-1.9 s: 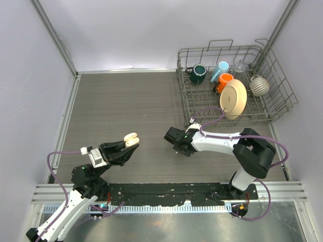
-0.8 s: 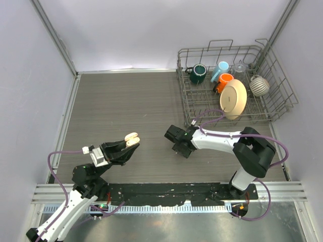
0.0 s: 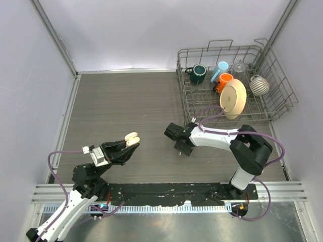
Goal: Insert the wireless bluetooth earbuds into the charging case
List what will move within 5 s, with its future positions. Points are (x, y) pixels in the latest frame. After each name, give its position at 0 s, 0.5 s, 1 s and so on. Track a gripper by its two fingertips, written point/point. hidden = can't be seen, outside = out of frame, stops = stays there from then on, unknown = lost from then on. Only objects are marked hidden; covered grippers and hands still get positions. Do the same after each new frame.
white wireless earbud: (180, 153) (182, 152) (181, 153) (181, 153) hidden hidden hidden (155, 134) (144, 137) (136, 137) (134, 138)
robot's right gripper: (181, 149)/(187, 152) (185, 148)/(191, 151) (183, 149)/(189, 152) (182, 151)/(187, 154) (183, 152)/(186, 153) (185, 144)/(188, 144) (171, 130)/(175, 129) (156, 133)/(159, 131) (142, 138)/(145, 135) (134, 139)/(137, 136) (132, 138)/(135, 136)

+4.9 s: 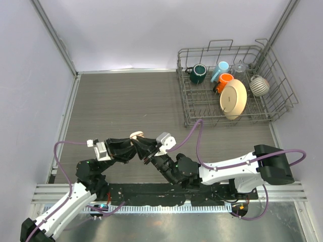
cream earbud charging case: (137, 138) (135, 138) (135, 137) (134, 138) (134, 138) (135, 141) (138, 143) (145, 145) (159, 147) (168, 148) (170, 149)
white wireless earbud: (134, 138) (133, 138) (132, 138) (132, 139) (132, 140) (134, 142) (136, 145) hidden hidden hidden hidden
robot's left gripper: (141, 137)/(143, 142) (139, 137)/(141, 142) (138, 136)/(141, 141) (138, 137)/(141, 141) (138, 137)/(141, 142) (139, 140)/(141, 145) (142, 141)/(143, 146) (145, 138)/(147, 142) (159, 148)/(162, 149) (170, 148)/(174, 148) (163, 146)/(173, 144)
robot's right gripper: (132, 139)/(136, 136) (131, 139)/(134, 136) (131, 140)/(134, 138) (125, 143)/(134, 136) (127, 139)/(137, 129) (138, 102)/(151, 99) (134, 126)/(144, 122) (155, 135)/(165, 132) (185, 135)/(196, 136) (193, 136)/(204, 138) (197, 136)/(208, 138)

